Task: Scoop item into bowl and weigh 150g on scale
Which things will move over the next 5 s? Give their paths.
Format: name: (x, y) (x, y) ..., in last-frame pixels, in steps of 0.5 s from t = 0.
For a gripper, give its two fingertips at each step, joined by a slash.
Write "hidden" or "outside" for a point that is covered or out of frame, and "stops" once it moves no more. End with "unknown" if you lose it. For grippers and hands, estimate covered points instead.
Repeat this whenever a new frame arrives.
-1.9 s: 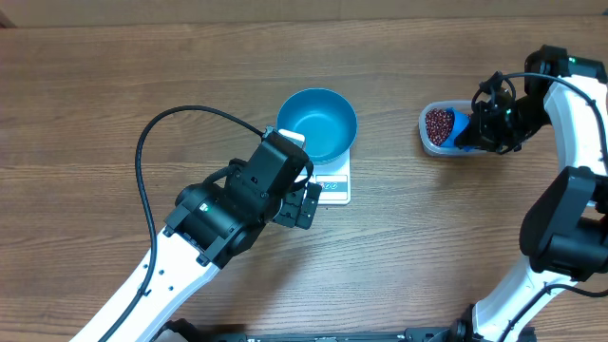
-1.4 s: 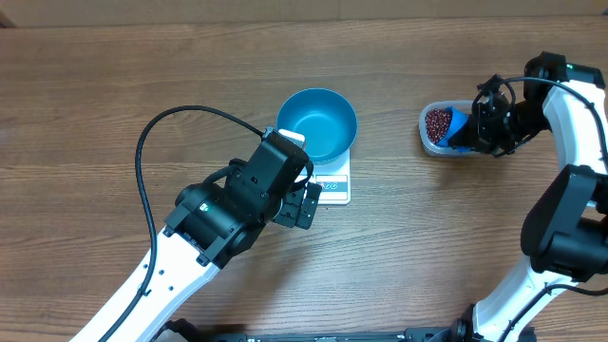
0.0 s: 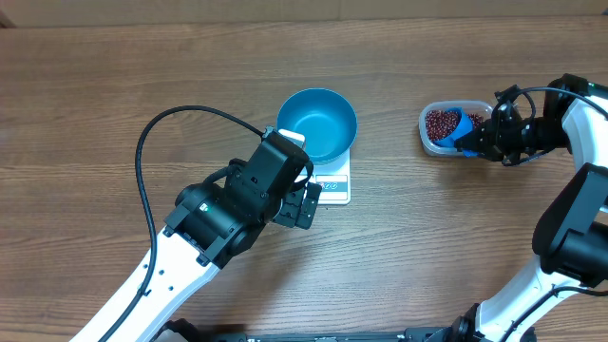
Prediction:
blue measuring scoop: (458, 131) (458, 131) (464, 128) (458, 123) (462, 111) (410, 104) (380, 105) (358, 109) (336, 112) (330, 110) (327, 107)
robot's right gripper: (457, 146)/(457, 146) (462, 146)/(462, 146) (474, 144)/(474, 144) (471, 141)/(471, 141) (477, 132)/(477, 132) (424, 127)/(424, 127) (376, 110)/(376, 110) (361, 121)/(361, 121) (356, 127)/(356, 127) (351, 124)/(351, 123) (352, 118)/(352, 118)

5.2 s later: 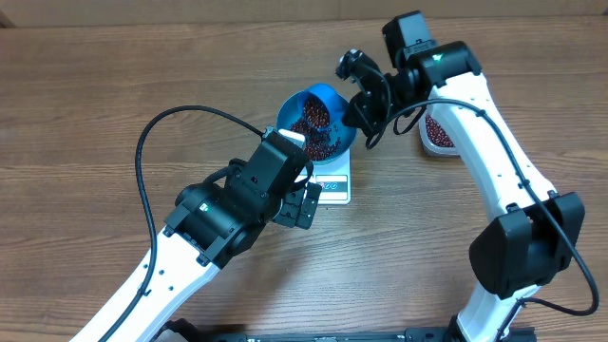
blue measuring scoop: (325, 106) (321, 107) (317, 108) (314, 107) (316, 105) (343, 104) (437, 81) hidden hidden (459, 134) (459, 135)
robot's right gripper: (347, 121)/(347, 121) (345, 128)/(345, 128) (341, 130)/(341, 130) (337, 128)/(337, 128) (341, 122)/(341, 122) (348, 127)/(348, 127) (429, 93)/(429, 93) (483, 128)/(483, 128) (469, 137)/(469, 137) (462, 139)/(463, 139) (452, 143)/(452, 143)

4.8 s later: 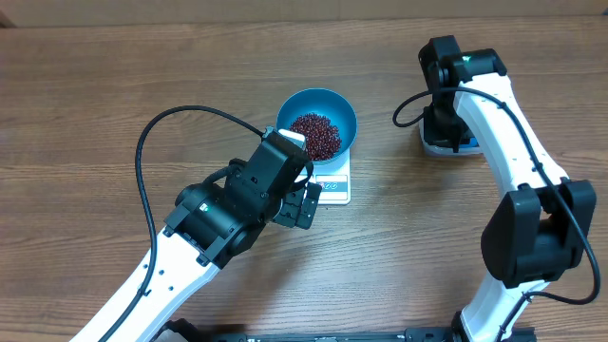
blue measuring scoop: (460, 135) (457, 135) (453, 136) hidden hidden (445, 128) (444, 129) (448, 130) (451, 130) stops
robot's right gripper: (456, 142)/(456, 142) (446, 144)/(446, 144) (443, 154)/(443, 154) (434, 158)/(435, 158) (432, 153)/(432, 153) (435, 151)/(435, 151) (439, 150)/(439, 150) (442, 151)/(442, 151) (449, 152)/(449, 152) stops

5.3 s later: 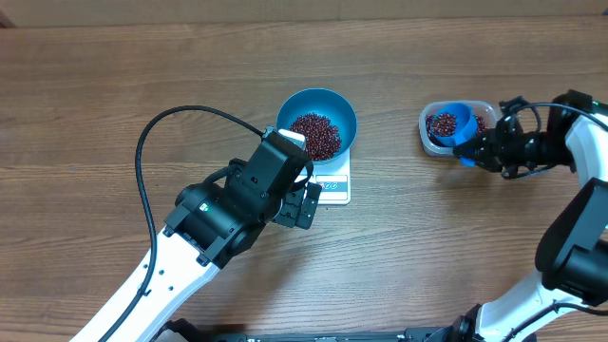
blue measuring scoop: (455, 127) (459, 124) (453, 119) (394, 101) (345, 90) (335, 106) (328, 112) stops
robot's right gripper: (456, 152)/(456, 152) (467, 153)/(467, 153) (453, 147)/(453, 147) (403, 111)/(403, 111) (361, 120)/(361, 120) (349, 137)/(349, 137) stops

